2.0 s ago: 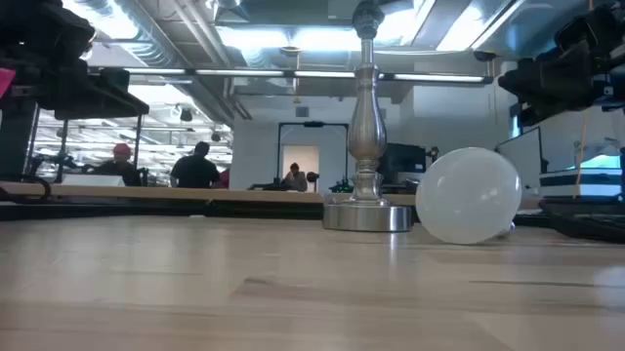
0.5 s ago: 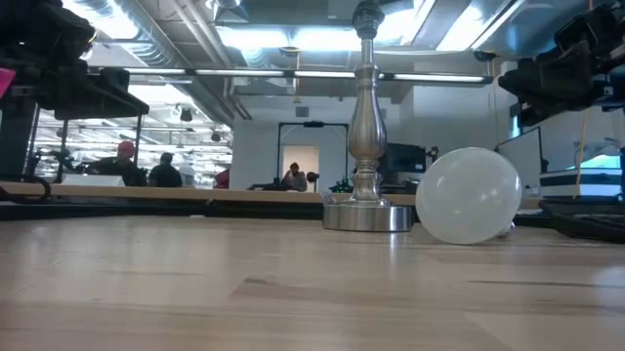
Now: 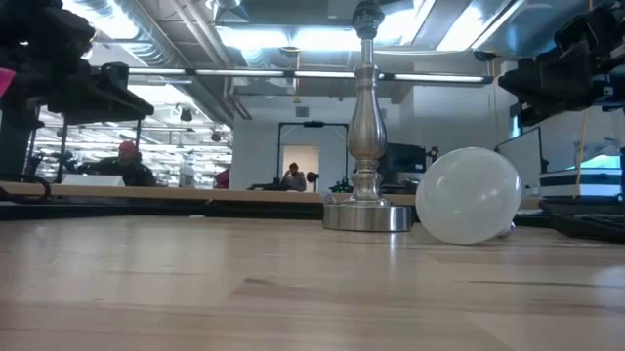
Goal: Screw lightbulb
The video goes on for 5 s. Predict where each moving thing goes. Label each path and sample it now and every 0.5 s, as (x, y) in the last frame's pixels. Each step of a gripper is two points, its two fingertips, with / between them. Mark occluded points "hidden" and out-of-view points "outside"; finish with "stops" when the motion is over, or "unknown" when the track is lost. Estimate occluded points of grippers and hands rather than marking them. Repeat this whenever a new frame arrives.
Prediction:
white light bulb: (469, 196) (469, 196) (469, 196) (469, 196) (469, 196) (469, 196) (466, 196) (451, 198) (446, 194) (440, 189) (436, 23)
robot's left gripper: (152, 117)/(144, 120) (161, 67)/(155, 59) outside (288, 6)/outside (302, 34)/(303, 26) (302, 20)/(301, 11) (301, 26)/(299, 17) (301, 32)/(301, 24) (301, 34)/(300, 26) (300, 33)/(300, 26) (294, 19)/(294, 10)
robot's right gripper: (504, 86)/(499, 89) (504, 73)/(499, 78) (513, 5)/(506, 14) outside (493, 60)/(484, 77) (527, 168)/(494, 175) (504, 207)/(471, 210) (490, 220)/(461, 218) (476, 229)/(456, 225) (471, 211)/(457, 212) (453, 47)/(442, 58)

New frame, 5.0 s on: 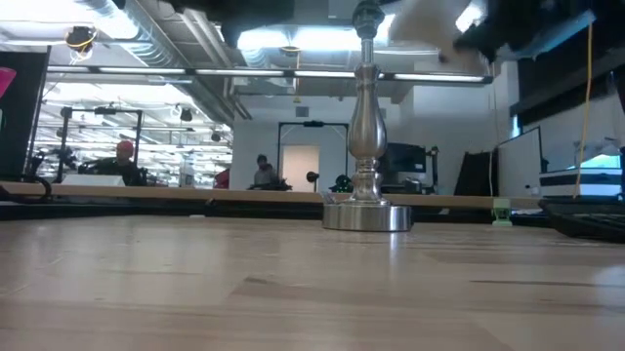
white light bulb: (436, 23) (468, 4) (471, 3) (473, 1) hidden hidden hidden hidden hidden hidden hidden
silver metal lamp base: (367, 138) (367, 138) (367, 138) (363, 136) (358, 125) (369, 124) stops
robot's left gripper: (294, 19)/(294, 10) (330, 53)/(341, 34) (367, 68)/(383, 55) (373, 62)/(377, 59) (375, 26)/(379, 21) (396, 21)/(400, 16) (394, 21)/(399, 16) (394, 20)/(398, 15) (392, 24)/(396, 19) (392, 22)/(399, 14) (387, 23)/(400, 8)
robot's right gripper: (453, 47)/(442, 58) outside/(451, 5) outside outside outside outside outside outside outside outside outside

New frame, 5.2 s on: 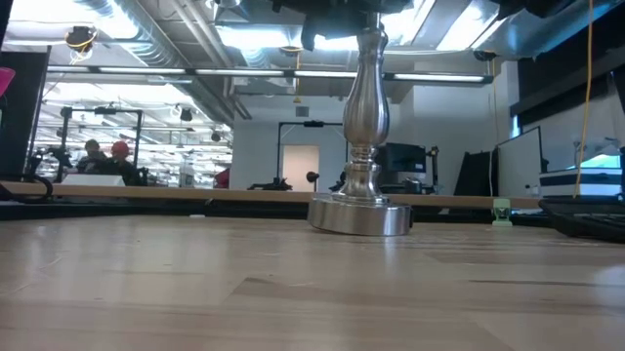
robot's left gripper: (383, 24)/(399, 7) (381, 22)/(389, 15) (382, 22)/(389, 16) (382, 24)/(388, 19) (355, 4)/outside outside outside outside stops
robot's right gripper: outside outside outside outside outside outside outside outside outside outside/(390, 3) (381, 79)/(376, 89)

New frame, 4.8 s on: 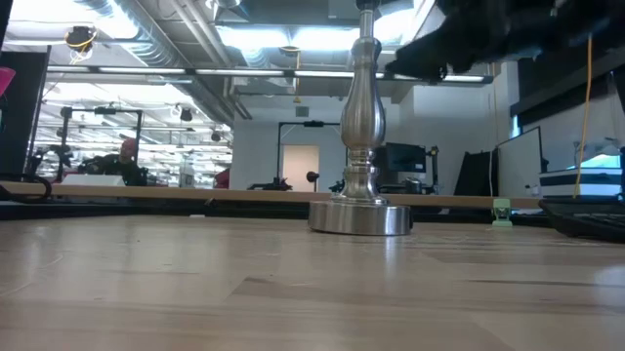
robot's right gripper: (393, 62)/(385, 73) (359, 77)/(354, 89) (355, 79)/(353, 86) stops

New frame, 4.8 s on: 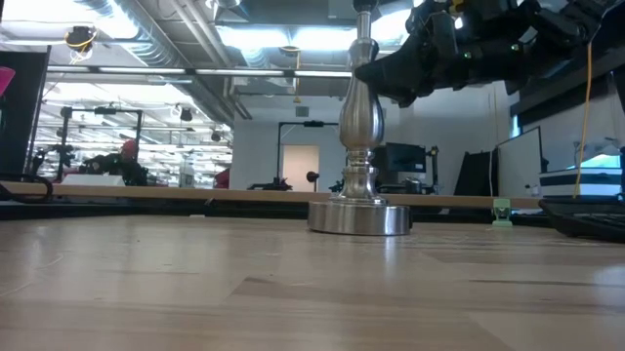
silver metal lamp base: (361, 128) (361, 128) (361, 128) (377, 100) (412, 68) (450, 37) (442, 24) (407, 28) (357, 48) (350, 63) (352, 65)
robot's right gripper: (355, 82)/(354, 89) (355, 82)/(354, 89) (355, 83)/(354, 89) (367, 41)/(361, 51) outside outside outside outside outside (337, 1)/(339, 10) (337, 5)/(340, 13)

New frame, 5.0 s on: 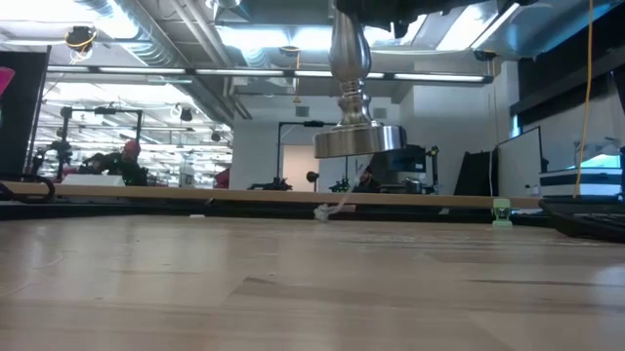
silver metal lamp base: (352, 65) (352, 66) (351, 67) (355, 51) (397, 39) (407, 30) (376, 35) (358, 55) (353, 88) (347, 110) (342, 114)
robot's right gripper: (337, 5)/(340, 13) (337, 7)/(341, 14) (337, 6)/(340, 13) outside outside outside outside outside (345, 18)/(343, 28) (331, 66)/(335, 74) (333, 62)/(339, 69)

